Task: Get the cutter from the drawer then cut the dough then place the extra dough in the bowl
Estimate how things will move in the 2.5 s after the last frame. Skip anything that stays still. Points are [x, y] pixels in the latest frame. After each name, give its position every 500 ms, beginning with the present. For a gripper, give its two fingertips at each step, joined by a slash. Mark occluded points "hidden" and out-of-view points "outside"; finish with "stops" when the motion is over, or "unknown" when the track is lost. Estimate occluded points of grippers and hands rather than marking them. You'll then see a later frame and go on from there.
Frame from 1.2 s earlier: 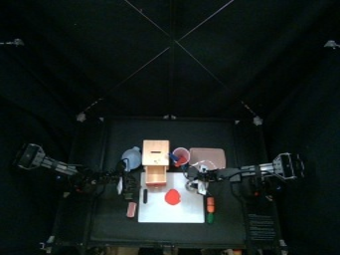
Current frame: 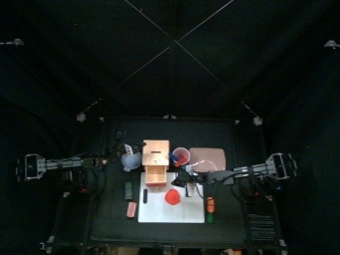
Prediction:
wooden drawer with red front: [156, 176] [156, 176] [156, 176] [156, 175] [156, 170] [156, 164]
left gripper: [146, 143]/[146, 145] [155, 135]/[155, 136] [158, 135]/[158, 137] stops
right gripper: [172, 184]/[172, 183] [159, 188]/[159, 186] [152, 191]/[152, 190] [150, 190]/[150, 188] [149, 184]/[149, 182] [149, 177]/[149, 176]

